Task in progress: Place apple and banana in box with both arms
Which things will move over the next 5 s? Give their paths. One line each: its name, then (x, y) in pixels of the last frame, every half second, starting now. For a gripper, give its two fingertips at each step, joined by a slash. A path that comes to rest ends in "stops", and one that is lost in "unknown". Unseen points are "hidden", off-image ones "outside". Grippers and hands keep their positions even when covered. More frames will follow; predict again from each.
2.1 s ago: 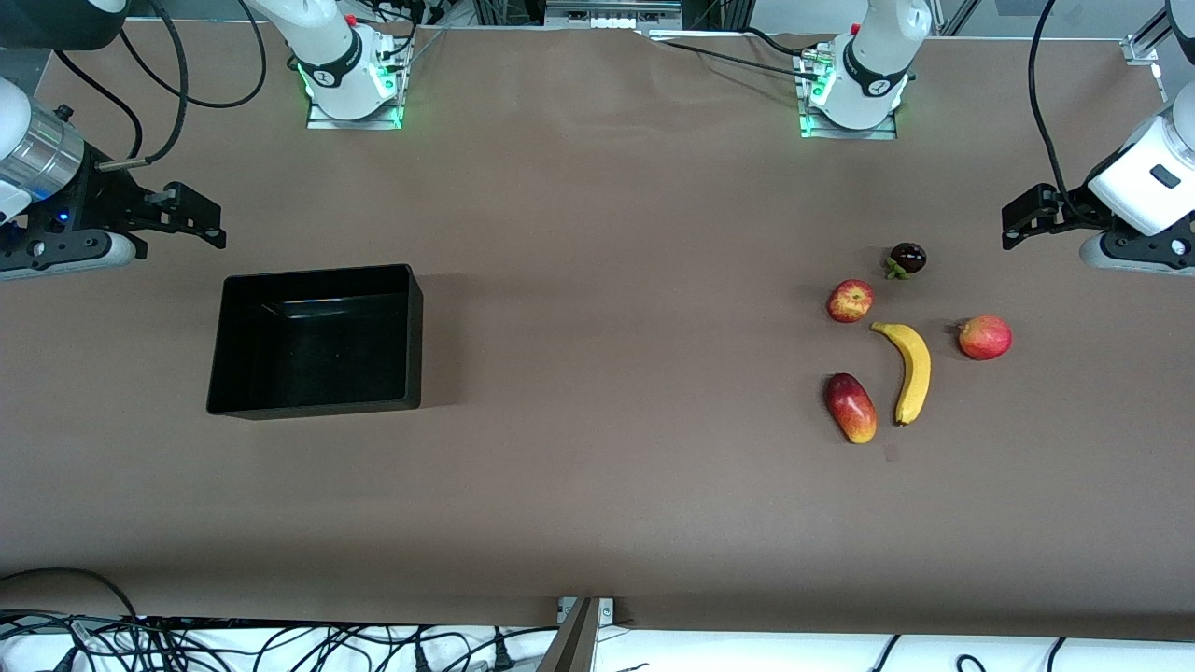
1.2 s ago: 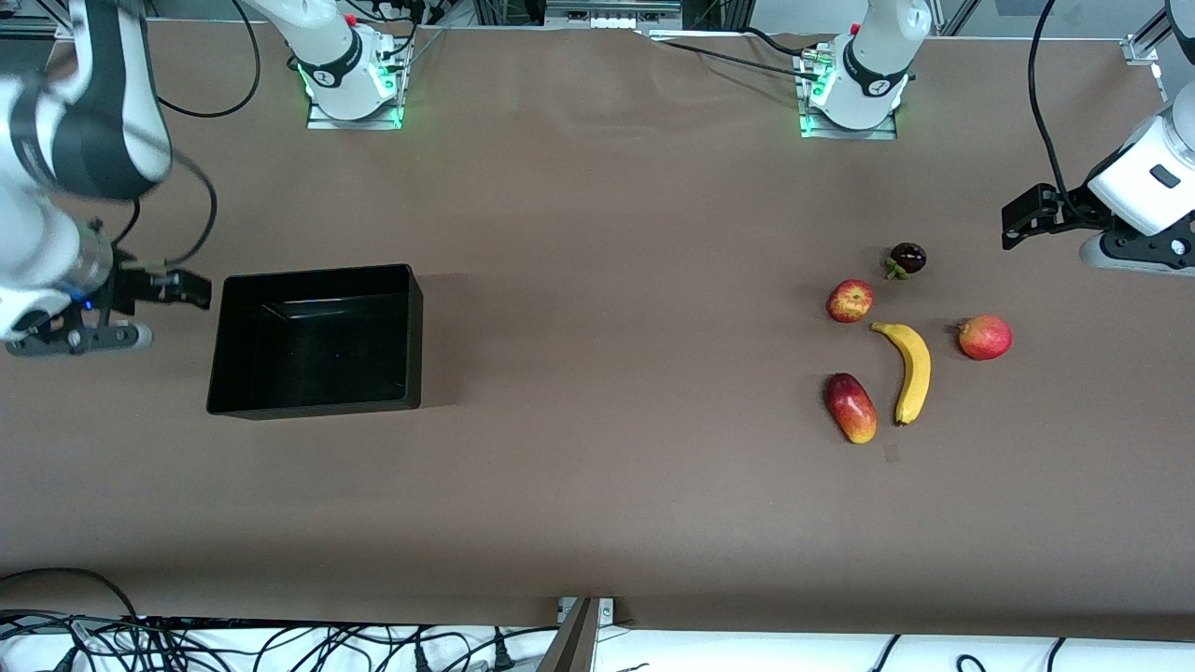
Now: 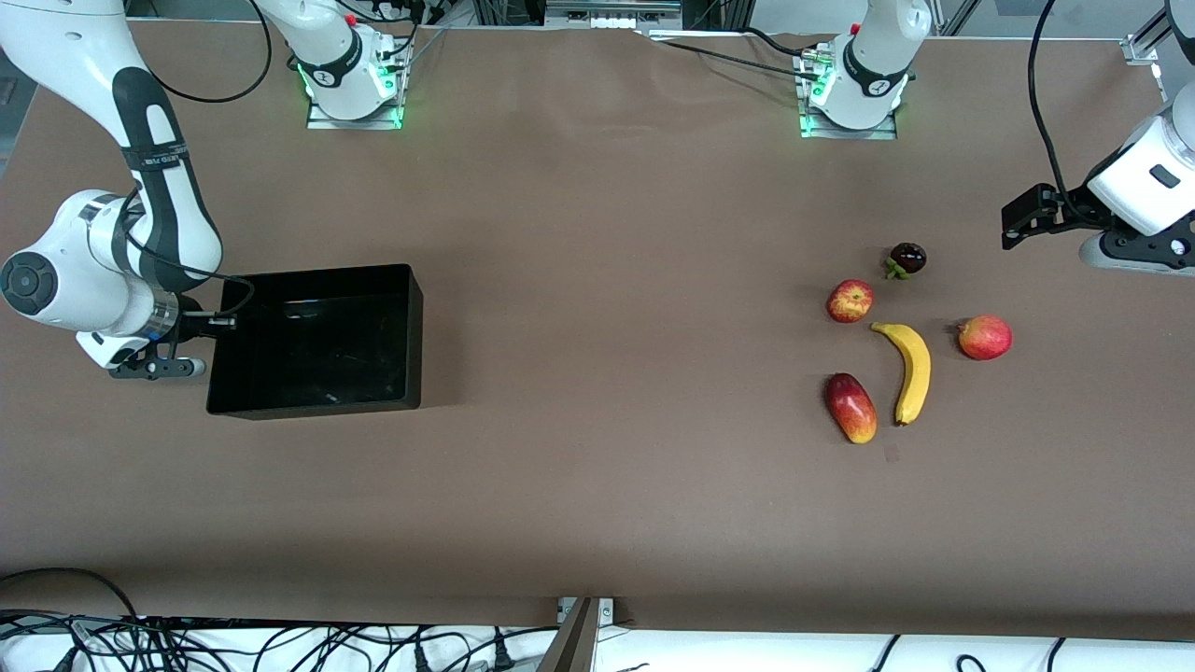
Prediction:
black box: (316, 340) (338, 350) (467, 354) (661, 344) (735, 325) stops
robot's left gripper: (1006, 244)/(1085, 251) (1006, 244)/(1085, 251) (1006, 243)/(1085, 251) (1006, 243)/(1084, 251) (994, 234)/(1070, 243) (931, 261)/(995, 273) (897, 257)/(942, 293) (866, 255)/(897, 299) (849, 259)/(871, 302) (854, 277)/(872, 319) (853, 282)/(869, 324)
robot's right gripper: (217, 332)/(245, 331) (244, 344)/(247, 344) (363, 351)/(366, 351) (564, 321)/(566, 321) (645, 301)/(647, 301) (639, 306)/(650, 306) (608, 319)/(655, 318) (440, 340)/(504, 339) (311, 282)/(378, 281) (214, 254)/(281, 249) (191, 251)/(261, 245)

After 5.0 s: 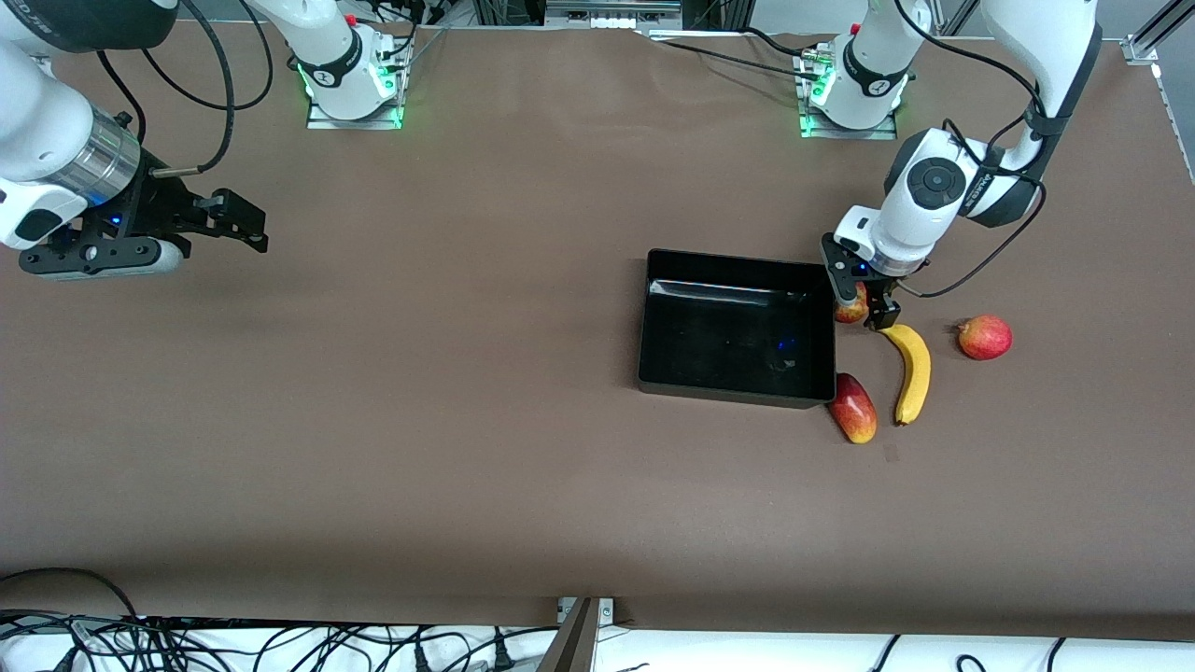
red apple: (851, 301) (848, 302) (864, 306) (907, 295) hidden hidden hidden hidden (766, 299) stops
robot's left gripper: (852, 282)/(868, 324) (846, 288)/(857, 319) (862, 291)/(874, 321) (894, 268)/(918, 302) (812, 269)/(849, 286) (776, 295)/(810, 306) (750, 288)/(784, 298) (752, 290)/(800, 302) (858, 325)/(916, 330) (904, 363)/(955, 378) (902, 371)/(924, 380)
robot's right gripper: (191, 251)/(261, 245) (177, 252)/(250, 248) (174, 260)/(246, 257) stops

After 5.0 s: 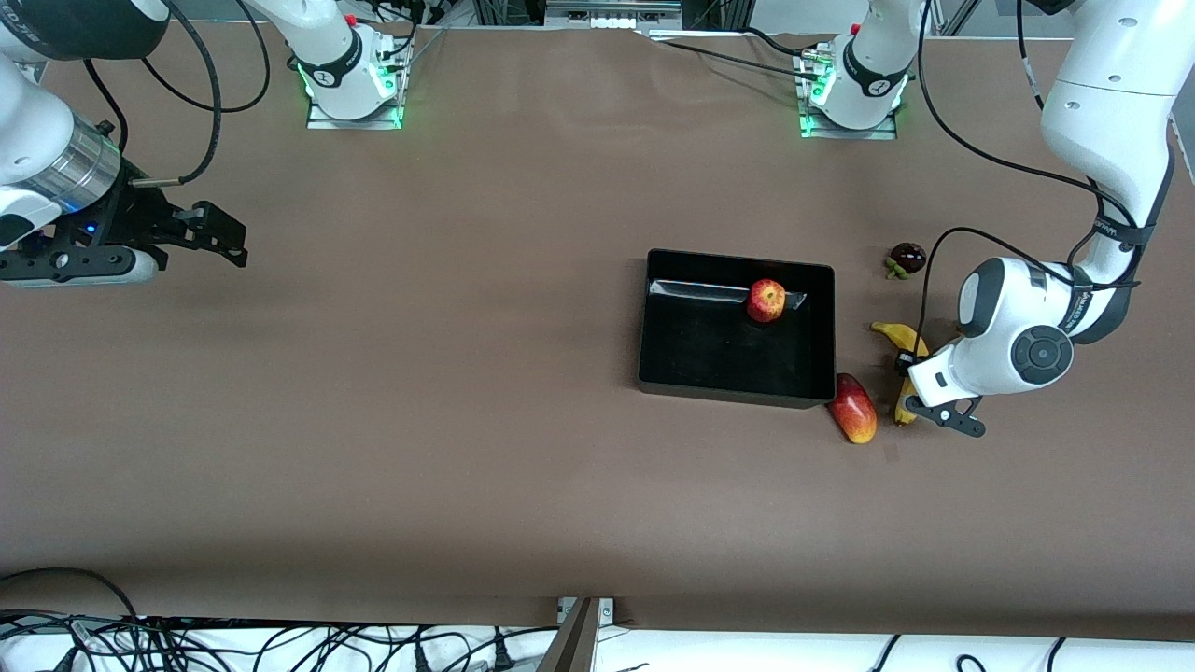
yellow banana: (911, 368) (925, 356) (863, 329) (791, 317) (723, 310) (712, 319) stops
robot's left gripper: (900, 371)/(925, 380) (916, 367)/(933, 374) (868, 336)/(888, 341) (753, 313)/(772, 317) (716, 316)/(733, 320) (704, 322)/(723, 326) (717, 328)/(769, 334) (820, 313)/(886, 315) (923, 280)/(996, 291) (985, 244)/(1063, 252) (982, 236)/(1058, 243)

